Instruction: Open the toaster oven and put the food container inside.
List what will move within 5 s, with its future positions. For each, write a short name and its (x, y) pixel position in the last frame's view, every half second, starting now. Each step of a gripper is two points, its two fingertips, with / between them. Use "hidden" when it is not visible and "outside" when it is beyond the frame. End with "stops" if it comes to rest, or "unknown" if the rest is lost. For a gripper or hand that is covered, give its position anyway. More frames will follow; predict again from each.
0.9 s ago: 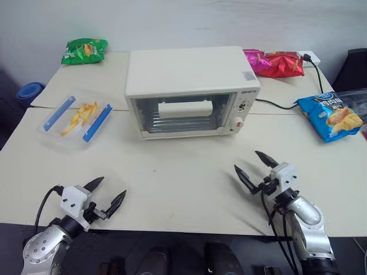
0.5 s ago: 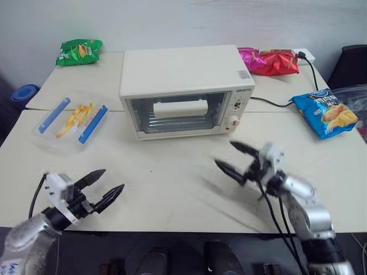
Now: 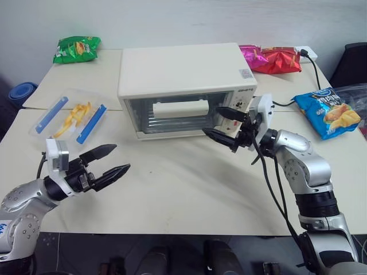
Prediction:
glass oven door with white handle: (178, 114) (178, 114) (177, 120) (178, 131) (181, 137) (183, 146) (181, 155) (186, 156) (177, 158) stops
clear food container with blue clips and fries: (69, 120) (69, 120) (68, 120) (67, 120) (69, 119) (71, 119) (70, 119) (79, 116) (65, 121) (63, 121) (53, 128)
left gripper: (117, 145)/(131, 164) (116, 145)/(131, 162) (122, 138)/(136, 156) (119, 122)/(132, 140) (135, 127)/(140, 137) (150, 139)/(149, 142) (118, 149)/(126, 154) (19, 182)/(23, 187) (49, 131)/(45, 137) (59, 133)/(57, 136) (38, 138)/(36, 140)
right gripper: (202, 129)/(216, 109) (188, 149)/(197, 122) (189, 146)/(200, 121) (192, 156)/(202, 132) (210, 169)/(223, 146) (231, 175)/(246, 154) (224, 152)/(242, 129) (207, 154)/(224, 125) (209, 152)/(227, 120) (201, 153)/(217, 115) (203, 155)/(218, 119)

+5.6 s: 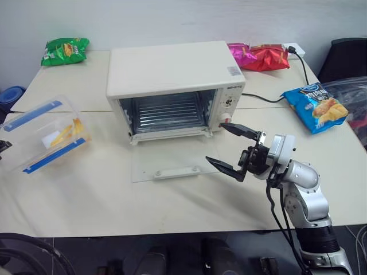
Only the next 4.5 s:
glass oven door with white handle: (174, 159) (179, 156) (183, 155) (178, 157) (179, 157) (178, 156) (175, 157) (170, 156) (170, 145) (171, 111)
clear food container with blue clips and fries: (40, 136) (106, 147) (163, 140) (164, 149) (166, 151) (168, 128) (169, 107) (166, 107) (167, 107) (170, 107)
left gripper: (12, 144)/(10, 146) (80, 132)/(77, 135) (134, 129)/(131, 133) (123, 122)/(120, 125) (125, 175)/(123, 177) (146, 155)/(145, 158) (147, 129)/(148, 135) (114, 147)/(119, 165) (106, 147)/(112, 174) (91, 155)/(106, 175)
right gripper: (205, 156)/(220, 123) (227, 172)/(240, 145) (225, 166)/(243, 138) (233, 169)/(246, 148) (201, 187)/(205, 182) (185, 152)/(186, 149) (195, 128)/(194, 125) (220, 157)/(221, 154) (207, 155)/(209, 151) (216, 140)/(221, 124)

